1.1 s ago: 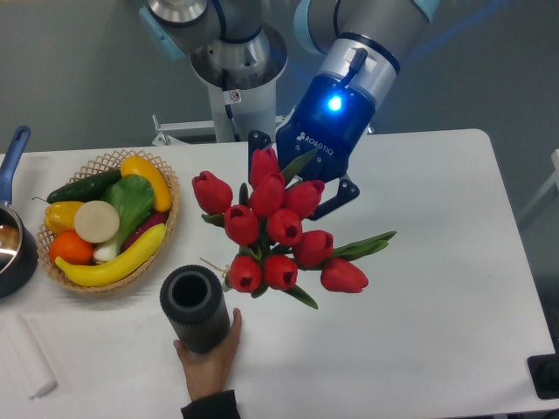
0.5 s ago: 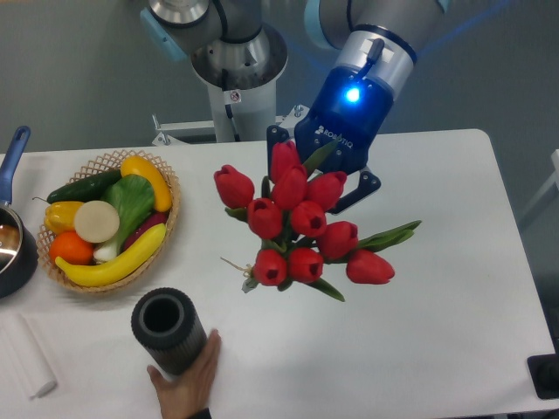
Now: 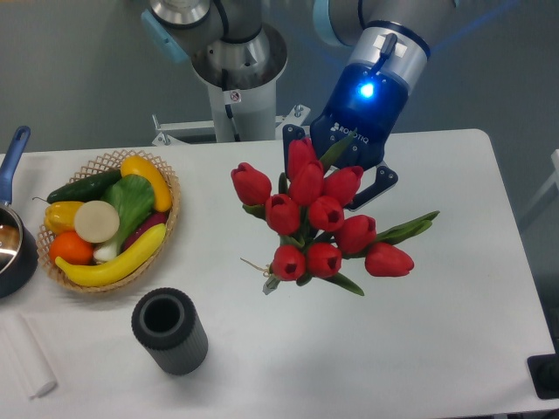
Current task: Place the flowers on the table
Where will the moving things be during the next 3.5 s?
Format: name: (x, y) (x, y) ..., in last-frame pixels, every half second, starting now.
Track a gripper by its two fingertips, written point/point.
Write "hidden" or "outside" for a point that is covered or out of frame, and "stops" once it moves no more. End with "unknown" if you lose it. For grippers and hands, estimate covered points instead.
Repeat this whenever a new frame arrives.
red tulip bouquet: (321, 221) (330, 242) (336, 260) (338, 261) (333, 258) (315, 268) (308, 268) (307, 268)
gripper: (315, 235)/(292, 224) (338, 254)/(316, 245) (351, 263)/(332, 255) (364, 253)/(351, 245) (357, 246)/(346, 236) (334, 262)/(323, 251) (335, 269)/(309, 241) (357, 272)/(320, 242)

